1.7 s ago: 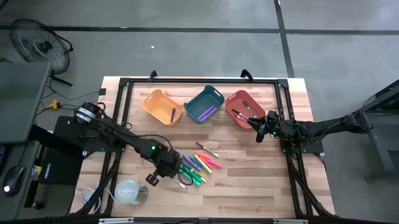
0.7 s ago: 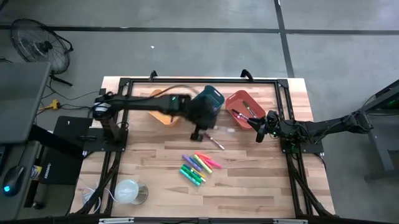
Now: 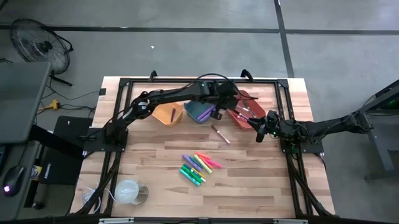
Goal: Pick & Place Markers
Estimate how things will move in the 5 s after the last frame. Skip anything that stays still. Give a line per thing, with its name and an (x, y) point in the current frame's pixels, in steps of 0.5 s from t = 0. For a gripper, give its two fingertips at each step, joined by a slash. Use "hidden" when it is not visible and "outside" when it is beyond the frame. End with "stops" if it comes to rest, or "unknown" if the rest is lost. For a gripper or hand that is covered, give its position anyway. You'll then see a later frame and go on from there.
white and purple pen: (241, 108) (244, 107) (247, 107) (251, 107) (253, 106) (254, 107) (255, 108) (255, 107) (253, 103) (251, 100) (249, 99)
brown and white pen: (220, 134) (226, 130) (232, 127) stops
robot's left gripper: (229, 101)/(229, 102) (231, 102)/(231, 103) (232, 99)/(232, 100) (240, 107)/(240, 108) (242, 105)/(242, 106) (243, 107)/(243, 108) (244, 108)/(244, 109) (244, 107)/(244, 111) (229, 95)/(229, 101) (224, 79)/(225, 84) (224, 77)/(224, 83)
robot's right gripper: (247, 121)/(248, 119) (247, 121)/(248, 119) (247, 121)/(248, 119) (249, 114)/(251, 113) (249, 114)/(250, 112) (251, 113)/(253, 106) (253, 110)/(255, 106) (253, 109)/(254, 108) (259, 101)/(259, 100) (259, 100)/(259, 100) (254, 97)/(254, 97)

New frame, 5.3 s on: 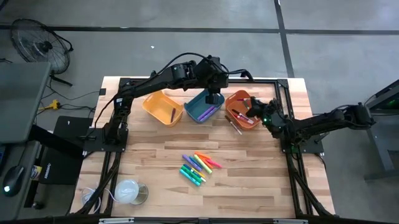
white and purple pen: (247, 100) (246, 102) (247, 107) (249, 111) (249, 112) (249, 112) (249, 113) (246, 115) hidden hidden (241, 114)
robot's left gripper: (224, 77)/(224, 83) (223, 79)/(222, 85) (222, 80)/(222, 86) (221, 80)/(221, 86) (204, 82)/(204, 88) (192, 83)/(192, 89) (185, 95)/(185, 100) (182, 93)/(183, 98) (182, 93)/(183, 97) (180, 103)/(180, 108) (179, 108)/(178, 113)
robot's right gripper: (250, 97)/(251, 97) (238, 100)/(238, 99) (247, 97)/(248, 96) (242, 104)/(243, 103) (243, 106)/(243, 105) (243, 107)/(244, 106) (243, 108)/(244, 106) (243, 107)/(246, 104) (236, 125)/(238, 121) (218, 133)/(222, 130) (229, 141)/(232, 137)

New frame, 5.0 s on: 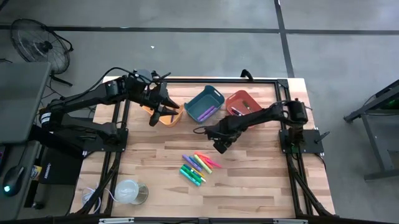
brown and white pen: hidden (234, 125) (234, 125) (234, 125) (233, 127) (229, 131) (224, 136) (222, 138) (221, 139) stops
robot's right gripper: (229, 141)/(232, 137) (228, 136)/(233, 130) (229, 132)/(235, 126) (228, 130)/(234, 124) (228, 131)/(234, 125) (224, 135)/(229, 130) (222, 144)/(227, 137) (220, 149)/(224, 142) (221, 148)/(225, 143) (223, 146)/(223, 145) (222, 147)/(222, 146)

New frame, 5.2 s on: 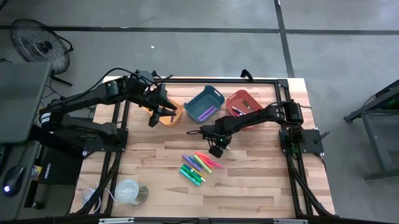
brown and white pen: (219, 142) (228, 141) (240, 125) (249, 113) (248, 114) (246, 115) (243, 118) stops
robot's left gripper: (177, 109)/(176, 114) (177, 109)/(176, 114) (176, 110)/(176, 115) (176, 108)/(176, 113) (176, 105)/(176, 110) (176, 104)/(176, 109) (174, 106)/(174, 111) (161, 109)/(161, 114) (155, 120)/(154, 125) (153, 124)/(152, 129) (153, 124)/(152, 129)
robot's right gripper: (222, 147)/(222, 146) (230, 144)/(230, 144) (244, 125)/(245, 124) (248, 111)/(248, 110) (248, 111)/(249, 111) (247, 114)/(249, 112) (245, 109)/(247, 107) (232, 123)/(234, 120) (222, 148)/(223, 144) (215, 167)/(216, 164) (215, 169)/(217, 163)

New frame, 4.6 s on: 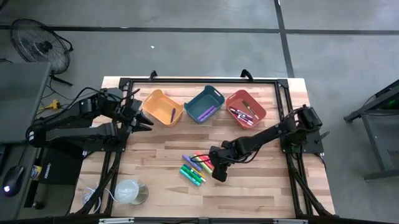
pink marker: (213, 163) (213, 163) (213, 163) (212, 163) (212, 163) (211, 163) hidden (183, 125) (178, 116) (170, 110) (169, 109)
teal marker: (190, 177) (190, 177) (190, 177) (188, 180) (182, 185) (177, 191) (173, 196) stops
robot's left gripper: (153, 125)/(152, 129) (153, 124)/(152, 129) (153, 124)/(152, 128) (153, 124)/(152, 128) (153, 122)/(152, 127) (153, 122)/(152, 127) (153, 122)/(152, 126) (157, 119)/(157, 124) (166, 115)/(165, 120) (171, 110)/(170, 115) (173, 106)/(171, 112)
robot's right gripper: (215, 169)/(216, 164) (216, 168)/(217, 162) (216, 169)/(217, 163) (218, 169)/(218, 167) (218, 168)/(219, 167) (218, 162)/(219, 161) (214, 153)/(215, 152) (195, 137)/(196, 136) (179, 118)/(180, 117) (173, 113)/(173, 112) (173, 112)/(173, 111)

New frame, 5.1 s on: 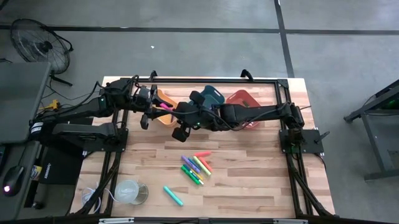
robot's left gripper: (173, 106)/(171, 112) (172, 107)/(172, 109) (172, 107)/(172, 109) (170, 101)/(170, 103) (168, 108)/(169, 109) (164, 107)/(165, 107) (162, 107)/(166, 109) (167, 113)/(169, 116) (172, 133)/(170, 139) (173, 153)/(171, 160) (173, 174)/(170, 181)
robot's right gripper: (173, 112)/(173, 111) (173, 112)/(173, 111) (173, 112)/(176, 107) (195, 104)/(200, 98) (200, 108)/(205, 102) (201, 108)/(206, 103) (202, 109)/(207, 103) (205, 113)/(210, 107) (216, 120)/(221, 114) (234, 126)/(238, 121) (248, 131)/(250, 125)

